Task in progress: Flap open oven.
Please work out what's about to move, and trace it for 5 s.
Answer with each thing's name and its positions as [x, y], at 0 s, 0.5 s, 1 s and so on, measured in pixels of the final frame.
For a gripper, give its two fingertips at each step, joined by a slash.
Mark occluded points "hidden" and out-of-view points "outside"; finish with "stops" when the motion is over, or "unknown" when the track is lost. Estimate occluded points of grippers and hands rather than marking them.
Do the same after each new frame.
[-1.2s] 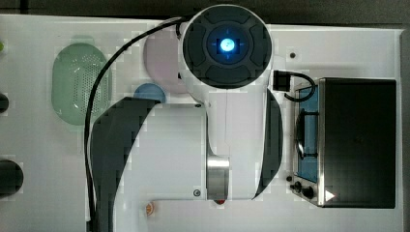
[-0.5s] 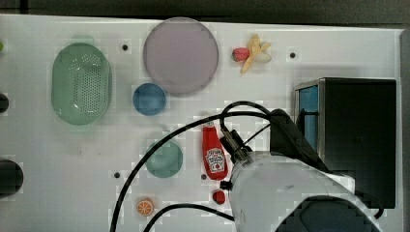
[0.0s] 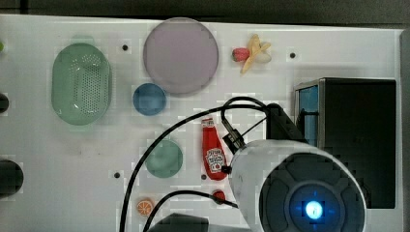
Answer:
blue oven door with black handle: [308, 133] [308, 133] [308, 133] [308, 133] [308, 133] [308, 133] [306, 133] [292, 133] [279, 133] [273, 132] [272, 131]
gripper: [252, 168]/[243, 156] [274, 158]/[261, 148] [323, 148]/[310, 144] [329, 144]/[317, 142] [317, 143]/[307, 142] [318, 142]/[306, 140] [312, 138]/[302, 138] [283, 132]/[273, 133] [262, 131]/[254, 132] [248, 138]/[241, 139] [245, 130]/[237, 127]

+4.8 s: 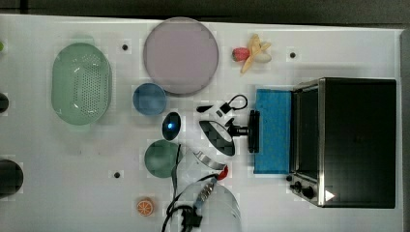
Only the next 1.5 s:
gripper: [248, 133]/[240, 133] [236, 118]/[228, 113] [224, 130]/[216, 122] [235, 142]/[226, 130]

